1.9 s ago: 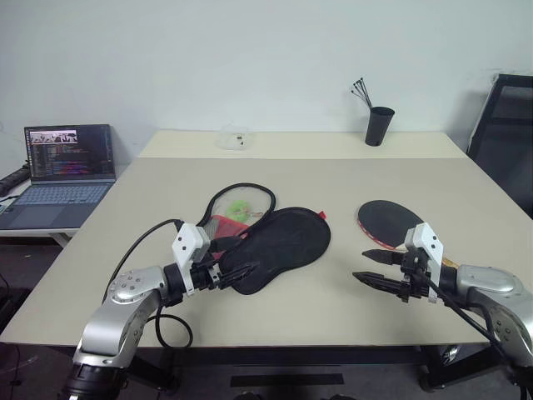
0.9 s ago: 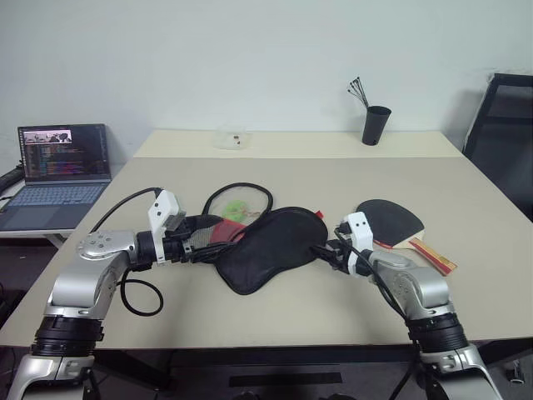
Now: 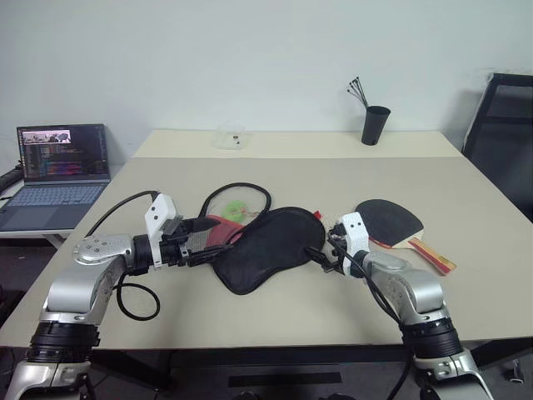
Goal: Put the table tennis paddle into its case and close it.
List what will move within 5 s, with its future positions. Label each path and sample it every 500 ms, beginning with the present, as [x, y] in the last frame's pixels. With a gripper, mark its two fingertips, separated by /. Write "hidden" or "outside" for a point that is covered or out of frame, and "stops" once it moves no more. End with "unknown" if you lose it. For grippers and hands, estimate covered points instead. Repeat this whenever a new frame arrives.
red and black paddle case: [255, 238] [254, 238] [251, 237] [271, 235] [277, 233] [277, 234] [277, 234] [278, 234] [282, 233] [286, 234] [287, 236]
green zipper pull charm: [236, 211] [234, 211] [233, 211] [240, 212] [245, 212] stops
left gripper: [222, 222]/[234, 246] [222, 221]/[234, 246] [224, 221]/[236, 246] [232, 225]/[244, 253] [238, 227]/[249, 256] [240, 226]/[250, 255] stops
right gripper: [325, 238]/[305, 249] [318, 244]/[306, 249] [310, 246]/[306, 249] [334, 226]/[333, 229] [337, 219]/[333, 222] [343, 231]/[328, 236] [342, 244]/[320, 250] [328, 247]/[308, 253] [327, 246]/[321, 249] [335, 243]/[332, 245] [328, 252]/[312, 258]

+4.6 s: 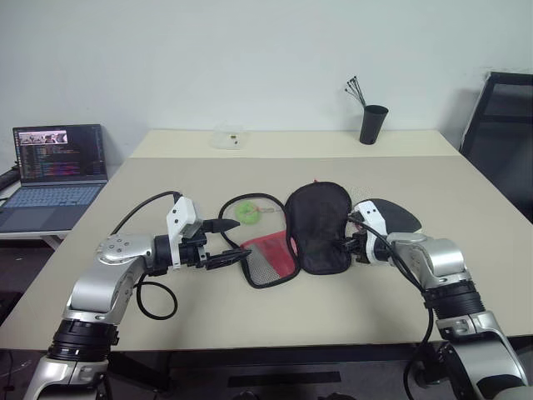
table tennis paddle: [396, 230] [396, 230] [396, 230] [396, 230] [396, 230] [396, 229] [383, 226] [353, 221] [324, 217] [323, 220] [322, 225]
left gripper: [241, 223]/[252, 251] [242, 224]/[253, 252] [243, 224]/[254, 252] [251, 221]/[261, 250] [269, 214]/[276, 245] [275, 213]/[280, 245] [271, 216]/[278, 247] [267, 220]/[274, 251] [262, 223]/[271, 255] stops
right gripper: [336, 242]/[334, 244] [326, 254]/[306, 262] [361, 248]/[339, 261] [409, 225]/[385, 238] [426, 238]/[404, 248] [420, 240]/[404, 248] [398, 243]/[394, 246] [365, 240]/[361, 244] [331, 238]/[329, 241] [331, 240]/[328, 243] [337, 235]/[321, 241]

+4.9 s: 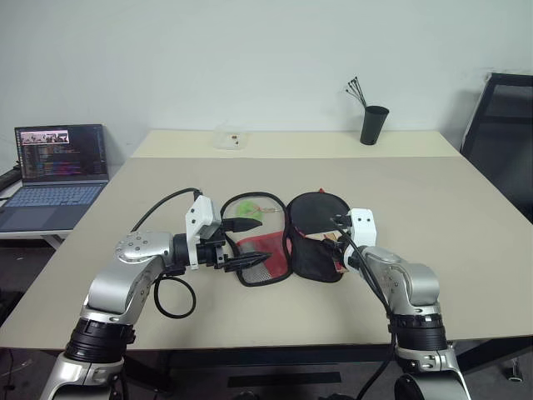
red and black paddle case: [286, 238] [286, 238] [286, 238] [286, 238] [286, 238] [286, 238] [286, 238] [287, 237] [291, 233] [313, 227] [321, 233]
left gripper: [262, 223]/[272, 254] [262, 223]/[272, 255] [259, 221]/[268, 252] [258, 221]/[267, 251] [258, 221]/[267, 251] [244, 218]/[254, 244] [223, 223]/[231, 236] [218, 238]/[219, 240] [240, 222]/[241, 225] [296, 202]/[297, 205] [314, 205]/[315, 207]
right gripper: [336, 235]/[321, 241] [340, 235]/[319, 243] [359, 254]/[354, 258] [344, 263]/[343, 266] [327, 267]/[326, 270] [340, 250]/[340, 252] [339, 238]/[339, 240] [346, 226]/[346, 228] [355, 233]/[355, 235] [388, 237]/[379, 256] [396, 238]/[379, 264]

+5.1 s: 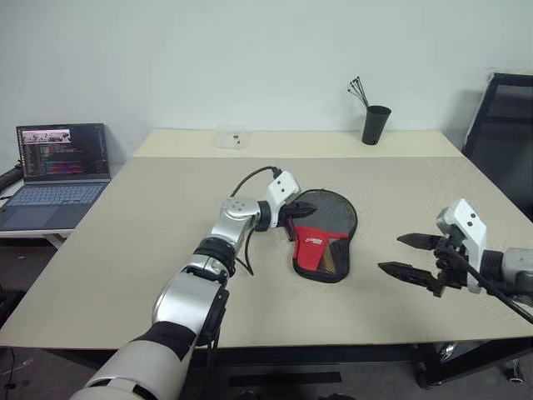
table tennis paddle: [322, 227] [322, 227] [322, 227] [321, 227] [311, 226] [304, 227] [287, 250] [290, 258] [292, 266] stops
red and black paddle case: [321, 235] [321, 235] [321, 235] [320, 235] [311, 234] [303, 233] [286, 258] [289, 267] [291, 276] stops
green zipper pull charm: hidden [253, 212] [253, 212] [252, 212] [243, 213] [238, 214] [238, 215] [240, 218] stops
left gripper: [316, 207]/[316, 209] [277, 210]/[277, 212] [263, 212]/[263, 214] [263, 209]/[263, 212] [259, 213]/[259, 216] [238, 243]/[238, 246] [244, 265]/[244, 267] [244, 270]/[244, 273] [245, 276]/[245, 278] [245, 275]/[245, 277] [239, 272]/[239, 274]
right gripper: [396, 238]/[377, 265] [369, 229]/[348, 242] [361, 238]/[338, 241] [348, 241]/[327, 245] [320, 242]/[317, 245] [317, 243]/[315, 246] [300, 267]/[297, 270] [303, 277]/[301, 280] [306, 287]/[304, 290] [321, 284]/[311, 291] [331, 253]/[309, 277]

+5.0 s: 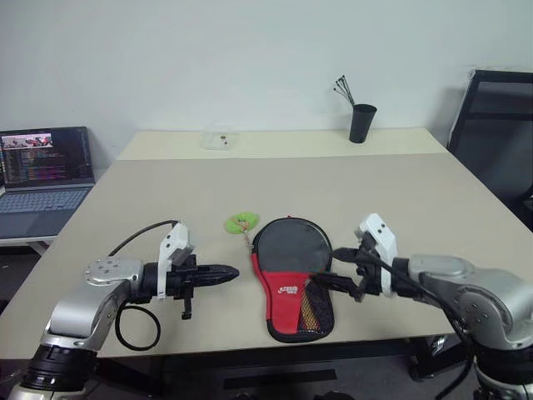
green zipper pull charm: [242, 222] [242, 222] [242, 222] [245, 222] [246, 223] [247, 223] [269, 198] [279, 196] hidden [327, 211] [346, 220]
left gripper: [239, 272]/[239, 274] [220, 219]/[233, 232] [230, 207]/[252, 217] [234, 217]/[257, 225] [247, 221]/[249, 223] [248, 223]/[249, 226] [267, 198]/[269, 201] [285, 201]/[286, 203] [302, 208]/[304, 211] [327, 212]/[329, 215] [344, 217]/[345, 221]
right gripper: [331, 253]/[309, 277] [297, 248]/[278, 270] [293, 248]/[272, 268] [293, 247]/[272, 267] [290, 235]/[267, 254] [285, 248]/[266, 267] [295, 252]/[277, 270] [297, 255]/[280, 272] [299, 261]/[282, 276] [299, 264]/[281, 279] [298, 267]/[280, 281]

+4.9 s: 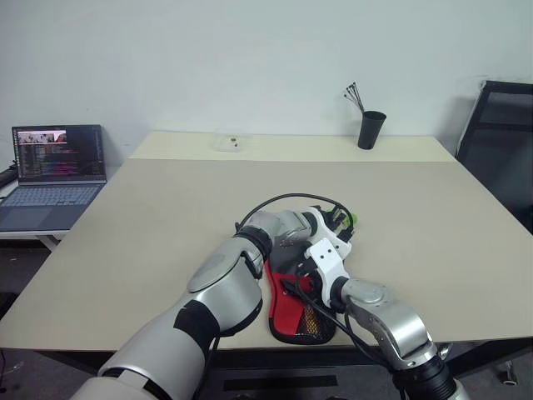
green zipper pull charm: [346, 220] [346, 218] [322, 219] [321, 219] [321, 219] [321, 219] [321, 219] [321, 219] [320, 218] [314, 215] [313, 214]
left gripper: [342, 218]/[344, 221] [351, 210]/[349, 223] [305, 187]/[319, 208] [287, 206]/[299, 228] [282, 232]/[291, 255] [272, 241]/[282, 266] [272, 242]/[284, 266] [281, 242]/[291, 266] [286, 242]/[296, 266] [284, 245]/[294, 269] [291, 242]/[299, 267]
right gripper: [298, 267]/[280, 281] [297, 267]/[279, 283] [293, 267]/[276, 286] [303, 262]/[283, 283] [329, 252]/[307, 268] [334, 249]/[310, 264] [331, 233]/[311, 246] [328, 219]/[311, 230] [324, 209]/[310, 218] [314, 215]/[309, 220] [311, 217]/[309, 220]

